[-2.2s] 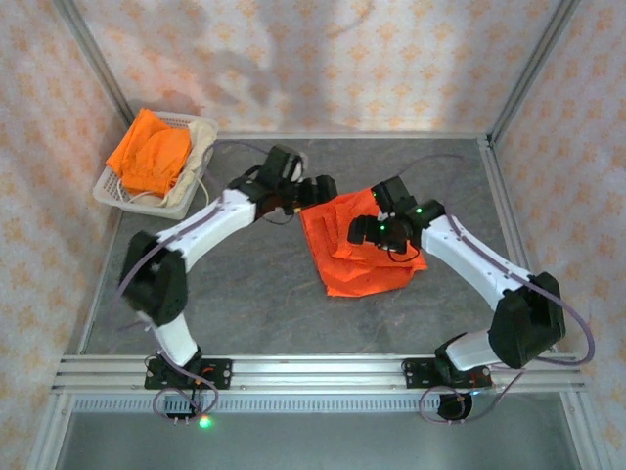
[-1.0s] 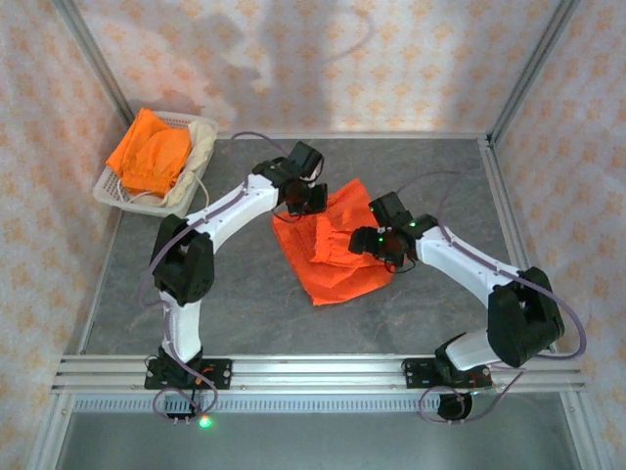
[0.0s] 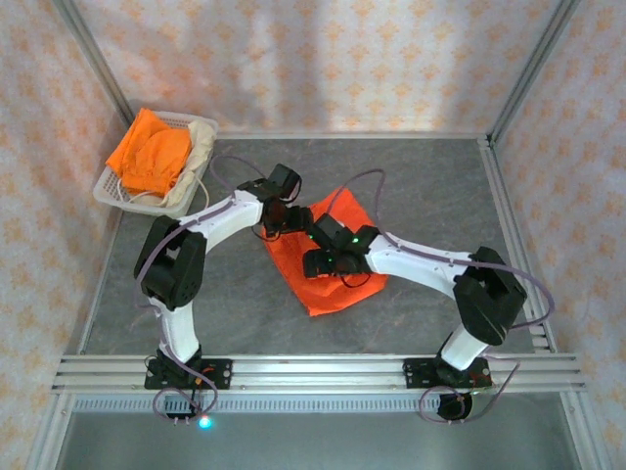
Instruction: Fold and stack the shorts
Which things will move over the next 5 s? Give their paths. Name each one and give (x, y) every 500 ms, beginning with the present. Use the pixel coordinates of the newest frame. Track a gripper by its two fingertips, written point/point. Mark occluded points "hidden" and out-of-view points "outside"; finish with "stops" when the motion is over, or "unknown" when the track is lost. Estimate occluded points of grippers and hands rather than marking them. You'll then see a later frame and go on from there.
red-orange shorts: (326, 251) (326, 251) (327, 249) (329, 246) (317, 252) (311, 252) (310, 251) (309, 249) (310, 247) (309, 245) (307, 243)
robot's left gripper: (284, 230)/(307, 226) (291, 240)/(304, 237) (300, 238)/(300, 237) (309, 197)/(309, 197) (279, 239)/(279, 239) (256, 243)/(277, 237) (299, 188)/(327, 177) (322, 208)/(349, 196) (316, 195)/(342, 185) (292, 205)/(320, 195) (274, 228)/(302, 219)
robot's right gripper: (312, 267)/(341, 265) (306, 268)/(329, 266) (323, 268)/(323, 268) (331, 229)/(331, 229) (312, 269)/(314, 269) (283, 298)/(307, 297) (327, 230)/(353, 242) (329, 254)/(352, 269) (337, 255)/(358, 273) (338, 236)/(362, 253) (346, 238)/(375, 250)

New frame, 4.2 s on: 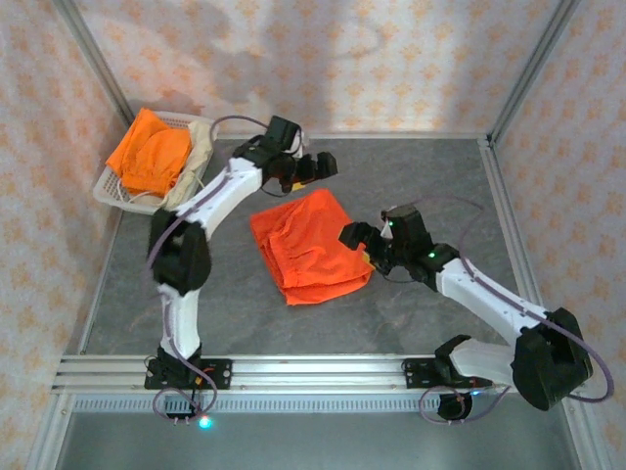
red-orange shorts: (311, 247) (308, 244) (306, 242) (304, 241) (318, 239) (379, 234) (441, 233) (450, 234) (458, 235) (464, 235) (464, 235)
robot's left gripper: (305, 183)/(334, 172) (284, 241)/(312, 231) (271, 211)/(300, 203) (253, 233)/(283, 227) (249, 239)/(279, 233) (247, 238)/(277, 232) (247, 238)/(277, 233) (234, 238)/(267, 232) (153, 180)/(188, 159) (155, 161)/(176, 144) (175, 165)/(178, 163)
robot's right gripper: (341, 239)/(362, 256) (340, 238)/(366, 254) (348, 226)/(378, 235) (330, 217)/(349, 217) (334, 226)/(334, 226) (423, 217)/(423, 217) (486, 218)/(486, 218) (489, 204)/(523, 202) (420, 194)/(453, 207) (416, 205)/(445, 220) (415, 205)/(444, 220)

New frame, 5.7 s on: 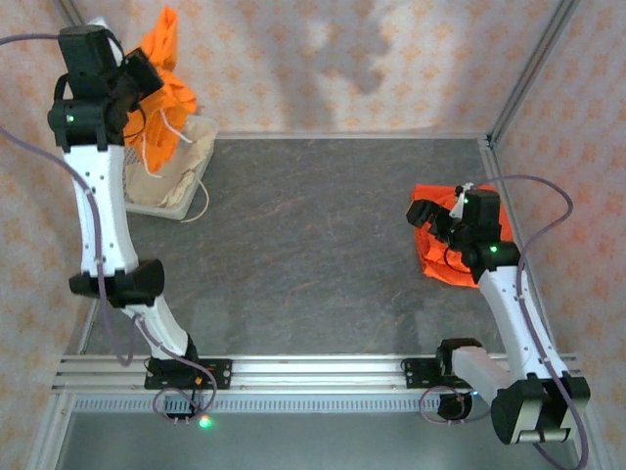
orange shorts with white drawstring: (155, 100) (281, 214) (291, 213) (298, 212) (301, 212) (308, 212) (346, 231) (352, 228) (357, 225) (355, 218) (310, 181)
robot's left gripper: (145, 69)/(145, 69) (240, 147)/(274, 140) (223, 232)/(254, 218) (186, 243)/(208, 218) (190, 249)/(211, 223) (194, 244)/(214, 219) (236, 244)/(257, 231) (296, 198)/(321, 202) (317, 190)/(336, 200) (339, 186)/(339, 186) (288, 115)/(288, 115)
robot's right gripper: (414, 210)/(444, 225) (412, 213)/(440, 228) (344, 235)/(377, 230) (264, 263)/(291, 242) (276, 245)/(281, 241) (330, 194)/(330, 194) (397, 213)/(397, 213) (387, 192)/(387, 192) (385, 174)/(385, 174) (383, 173)/(383, 173) (392, 149)/(392, 149)

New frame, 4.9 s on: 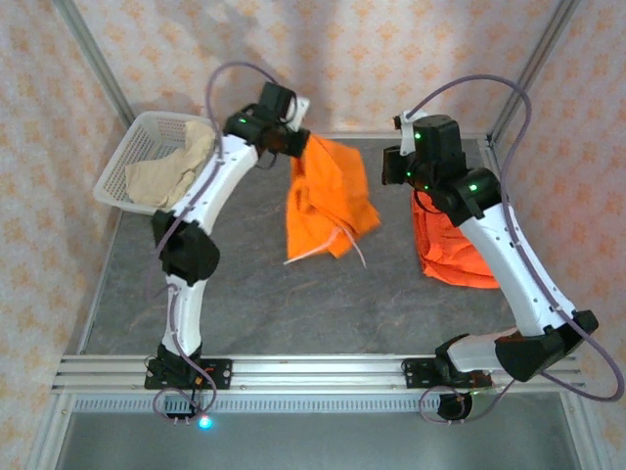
orange shorts with white drawstring: (329, 199) (235, 110) (263, 162) (291, 215) (297, 225) (302, 221) (306, 215) (305, 214) (313, 213) (323, 193) (331, 163)
robot's left gripper: (301, 143)/(301, 143) (302, 105)/(302, 105) (313, 159)/(313, 159) (322, 185)/(322, 185) (323, 185)/(323, 185) (308, 190)/(329, 195) (313, 237)/(333, 243) (314, 243)/(331, 248) (321, 230)/(321, 230) (263, 121)/(263, 121) (210, 86)/(210, 86)
robot's right gripper: (389, 154)/(389, 154) (374, 176)/(395, 174) (366, 203)/(394, 199) (333, 232)/(361, 225) (340, 223)/(356, 220) (389, 202)/(390, 202) (400, 213)/(401, 213) (398, 214)/(398, 214) (398, 211)/(398, 212) (423, 159)/(424, 159) (444, 129)/(444, 129)

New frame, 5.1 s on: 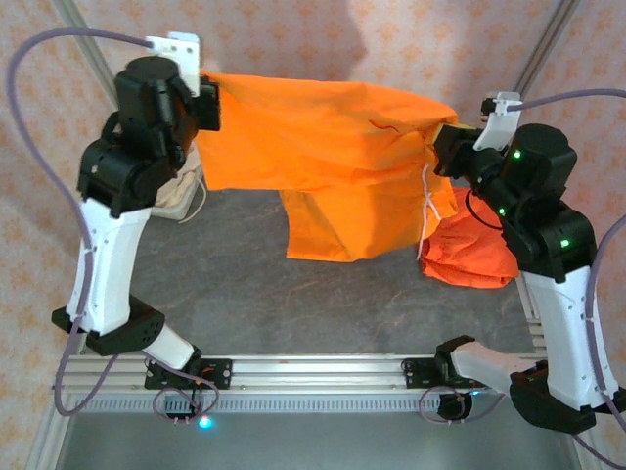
orange shorts with white drawstring: (333, 157) (321, 180) (310, 203) (305, 217) (306, 223) (304, 238) (303, 248) (300, 252) (298, 254) (298, 254) (303, 256)
robot's left gripper: (196, 78)/(196, 78) (119, 46)/(119, 46) (211, 73)/(211, 73) (248, 102)/(248, 102) (231, 129)/(231, 129) (221, 187)/(221, 187) (217, 220)/(217, 220) (205, 247)/(211, 246) (152, 257)/(189, 238) (227, 246)/(262, 235) (239, 283)/(269, 268)
robot's right gripper: (442, 126)/(443, 126) (426, 126)/(426, 126) (406, 177)/(406, 177) (400, 188)/(401, 188) (406, 186)/(406, 186) (401, 204)/(402, 204) (398, 224)/(400, 223) (397, 245)/(403, 242) (399, 277)/(425, 256) (353, 239)/(379, 248) (354, 261)/(378, 279)

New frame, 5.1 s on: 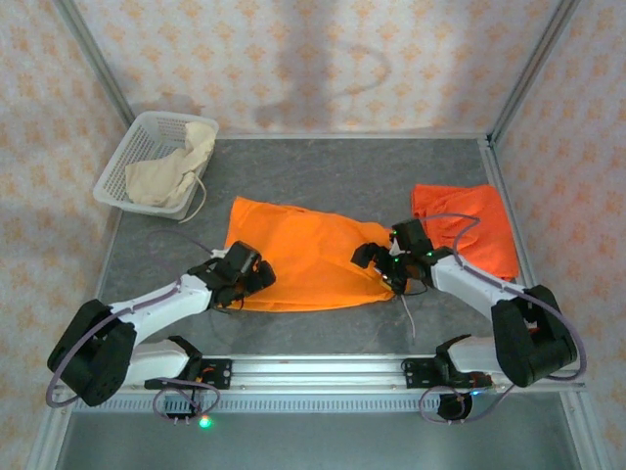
robot's left gripper: (236, 291)/(266, 275) (236, 230)/(262, 210) (268, 217)/(292, 199) (245, 214)/(268, 194) (238, 218)/(260, 198) (224, 202)/(247, 182) (242, 271)/(267, 252) (236, 284)/(260, 265) (211, 285)/(236, 263) (209, 277)/(235, 256) (211, 278)/(237, 257)
robot's right gripper: (355, 263)/(380, 281) (354, 223)/(380, 240) (359, 216)/(382, 238) (363, 216)/(385, 237) (366, 217)/(388, 238) (370, 199)/(391, 220) (358, 251)/(380, 272) (360, 268)/(383, 289) (343, 264)/(364, 284) (379, 235)/(410, 250) (385, 254)/(409, 263)

